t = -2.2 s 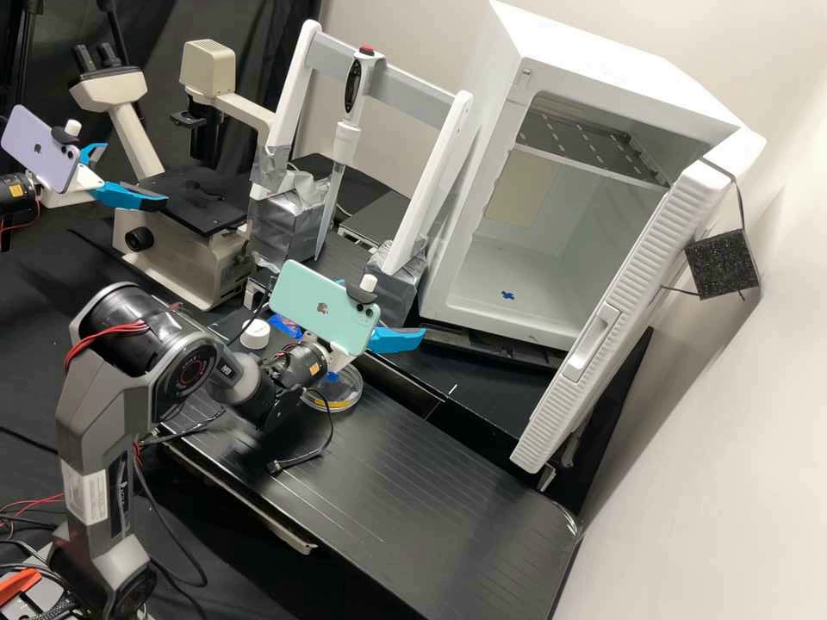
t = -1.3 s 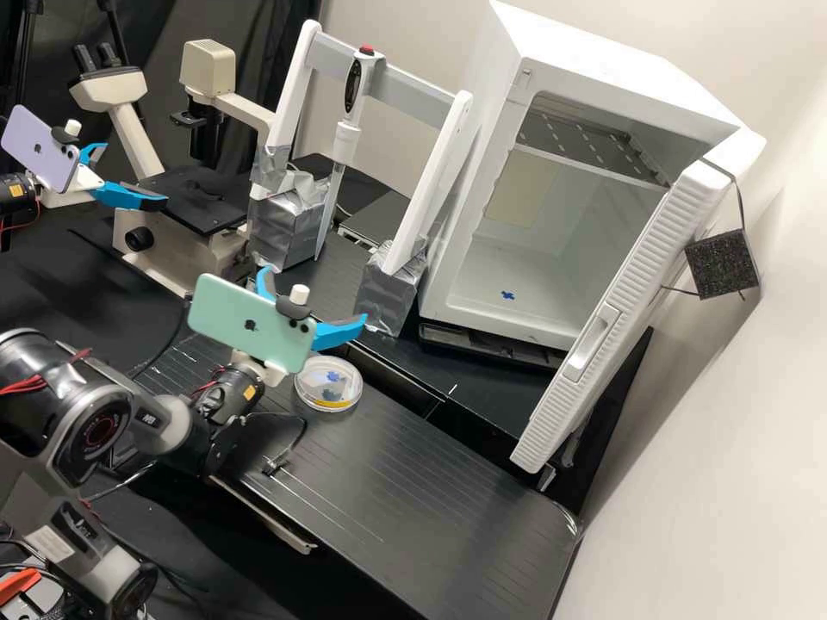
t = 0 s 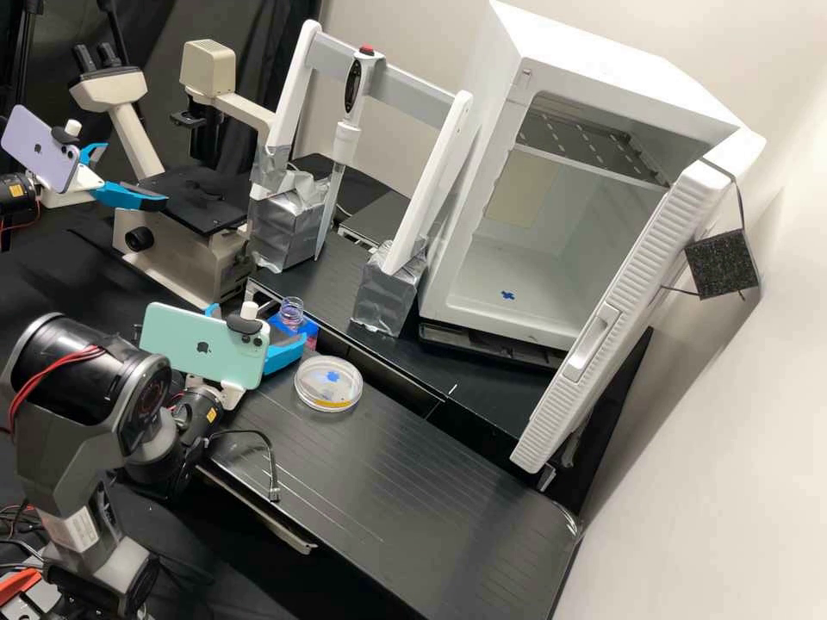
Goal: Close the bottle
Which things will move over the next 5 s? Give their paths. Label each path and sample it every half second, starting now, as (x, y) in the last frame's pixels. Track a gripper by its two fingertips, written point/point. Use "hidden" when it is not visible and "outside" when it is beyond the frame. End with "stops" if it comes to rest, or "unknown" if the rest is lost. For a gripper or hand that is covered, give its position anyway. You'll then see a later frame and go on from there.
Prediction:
robot's right gripper: (275, 322)/(255, 315) (279, 320)/(259, 313) (279, 319)/(259, 312) (279, 319)/(259, 312) (279, 319)/(259, 312) (295, 293)/(275, 286) (309, 270)/(290, 263) (307, 283)/(288, 276) (311, 285)/(292, 278) (317, 288)/(298, 281) (306, 285)/(288, 278)

